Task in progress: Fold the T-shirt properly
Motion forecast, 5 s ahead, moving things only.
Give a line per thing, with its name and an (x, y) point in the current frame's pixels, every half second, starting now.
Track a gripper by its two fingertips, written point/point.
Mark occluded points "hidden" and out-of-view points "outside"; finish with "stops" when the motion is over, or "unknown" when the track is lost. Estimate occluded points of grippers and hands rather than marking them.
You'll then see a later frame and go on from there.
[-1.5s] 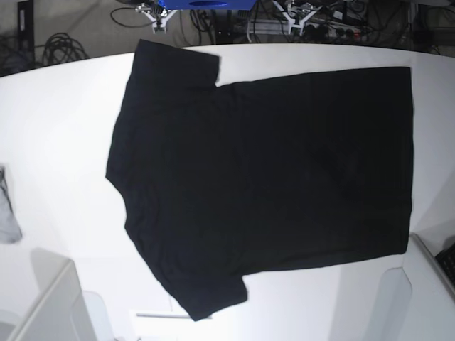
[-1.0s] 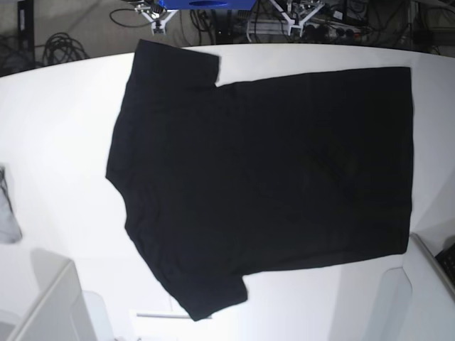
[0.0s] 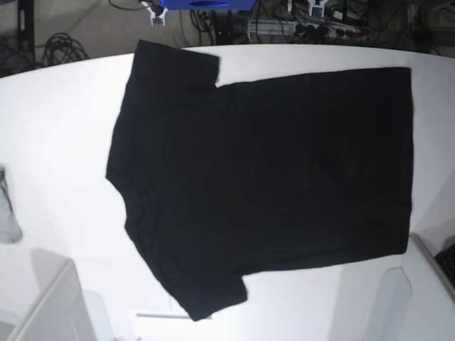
black T-shirt: (257, 175) (257, 175) (257, 175) (257, 175) (257, 175) (257, 175) (257, 175) (257, 175) (256, 174) (252, 172) (248, 169)
robot's left gripper: outside outside (367, 12)/(366, 12) (392, 43)/(392, 43) (409, 77)/(409, 77) (451, 66)/(440, 71) (451, 64)/(432, 71) (431, 73)/(412, 79) (410, 88)/(394, 95) (394, 92)/(390, 93) (391, 91)/(390, 91)
robot's right gripper: (164, 1)/(164, 1) outside (108, 3)/(108, 3) (85, 58)/(85, 58) (130, 103)/(130, 103) (120, 115)/(105, 106) (123, 101)/(110, 91) (144, 96)/(131, 88) (142, 91)/(134, 87) (141, 91)/(135, 87) (135, 86)/(135, 85)

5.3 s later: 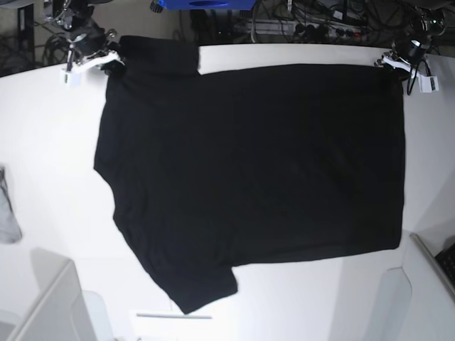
black T-shirt: (245, 168) (241, 153) (242, 154) (242, 164) (243, 174) (245, 180) (245, 184) stops
robot's left gripper: (385, 90)/(385, 90) (378, 67)/(377, 67) (388, 77)/(387, 77) (390, 90)/(389, 90) (396, 108)/(396, 108) (392, 118)/(392, 118) (390, 134)/(389, 134) (384, 146)/(384, 146) (388, 149)/(388, 149) (397, 146)/(379, 154) (416, 115)/(397, 125)
robot's right gripper: (114, 78)/(114, 78) (112, 63)/(112, 63) (112, 86)/(111, 86) (117, 117)/(117, 117) (123, 143)/(122, 143) (121, 160)/(121, 160) (125, 176)/(124, 176) (133, 188)/(132, 188) (135, 190)/(135, 189) (135, 191)/(123, 182) (116, 139)/(105, 128)

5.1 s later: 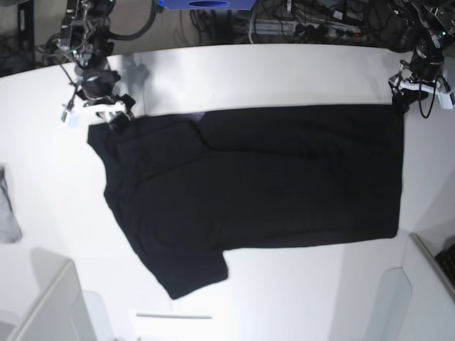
black T-shirt: (244, 184) (244, 184) (244, 184) (244, 184) (244, 184) (245, 177) (247, 159) (246, 141) stops
robot's left gripper: (416, 105)/(398, 116) (406, 100)/(390, 111) (402, 115)/(389, 127) (403, 122)/(388, 134) (394, 123)/(393, 124) (395, 115)/(394, 115) (398, 97)/(397, 97) (397, 83)/(396, 84) (398, 83)/(396, 83) (440, 80)/(421, 90) (436, 149)/(436, 149)
robot's right gripper: (116, 135)/(105, 123) (118, 132)/(105, 116) (118, 141)/(105, 124) (107, 143)/(96, 127) (106, 139)/(102, 132) (105, 128)/(105, 127) (102, 108)/(101, 108) (103, 82)/(102, 82) (103, 81)/(102, 80) (71, 96)/(61, 81) (87, 174)/(73, 163)

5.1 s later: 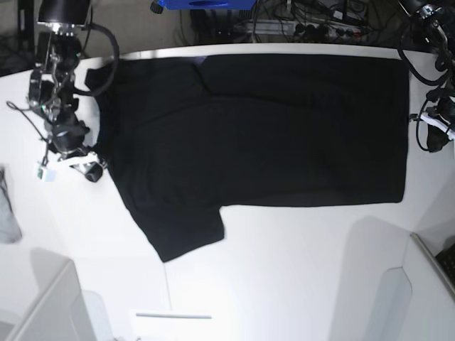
robot's left gripper: (431, 152)/(431, 152) (429, 172)/(429, 172) (427, 164)/(427, 164) (435, 164)/(420, 163) (434, 171)/(412, 172) (427, 194)/(402, 200) (413, 198)/(389, 206) (395, 205)/(387, 207) (395, 198)/(393, 198) (394, 200)/(393, 200) (389, 190)/(388, 190)
robot's right gripper: (91, 182)/(77, 170) (122, 228)/(106, 219) (134, 242)/(111, 232) (158, 238)/(134, 232) (149, 232)/(143, 231) (148, 232)/(147, 231) (149, 232)/(148, 231) (148, 232)/(147, 231) (147, 232)/(147, 231) (138, 230)/(138, 230) (127, 215)/(126, 215)

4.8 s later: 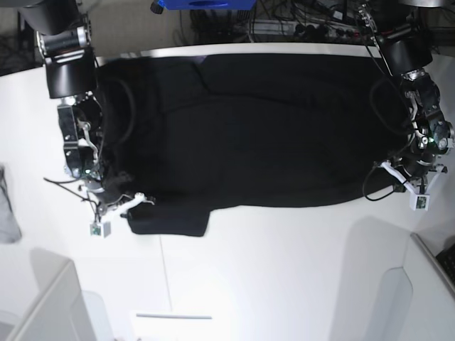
black T-shirt: (246, 136) (246, 128) (246, 120) (246, 111) (246, 105) (247, 102) (247, 100) (248, 98) stops
robot's left gripper: (396, 193)/(395, 193) (390, 180)/(389, 180) (401, 169)/(399, 169) (406, 146)/(404, 145) (403, 130)/(401, 130) (408, 121)/(406, 121) (408, 113)/(406, 112) (413, 107)/(412, 107) (400, 96)/(399, 96) (426, 100)/(397, 93) (399, 100)/(398, 100)
robot's right gripper: (130, 220)/(130, 220) (118, 207)/(117, 207) (119, 196)/(119, 196) (113, 175)/(112, 175) (108, 159)/(107, 158) (114, 131)/(114, 130) (113, 120)/(112, 119) (111, 108)/(111, 108) (114, 100)/(113, 100) (112, 105)/(99, 99) (123, 118)/(123, 118)

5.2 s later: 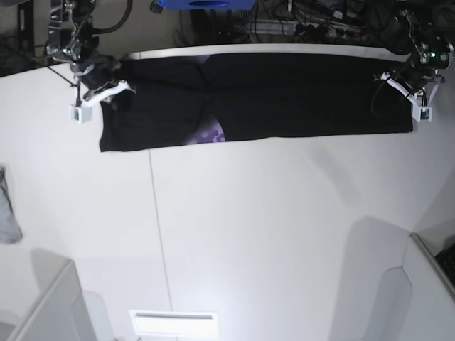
black T-shirt: (252, 99) (248, 140) (246, 143) (246, 143) (246, 143) (246, 143) (248, 144) (255, 144) (257, 143) (246, 143) (227, 144)
robot's left gripper: (393, 100)/(393, 100) (386, 138)/(385, 138) (403, 154)/(403, 154) (432, 125)/(407, 132) (420, 121)/(392, 130) (406, 132)/(377, 139) (393, 132)/(391, 133) (407, 140)/(405, 141) (402, 140)/(400, 140) (362, 137)/(360, 137) (307, 148)/(304, 147)
robot's right gripper: (122, 115)/(122, 115) (116, 154)/(115, 153) (112, 176)/(112, 176) (114, 176)/(114, 176) (116, 169)/(115, 169) (119, 173)/(119, 172) (119, 173)/(119, 173) (120, 170)/(120, 170) stops

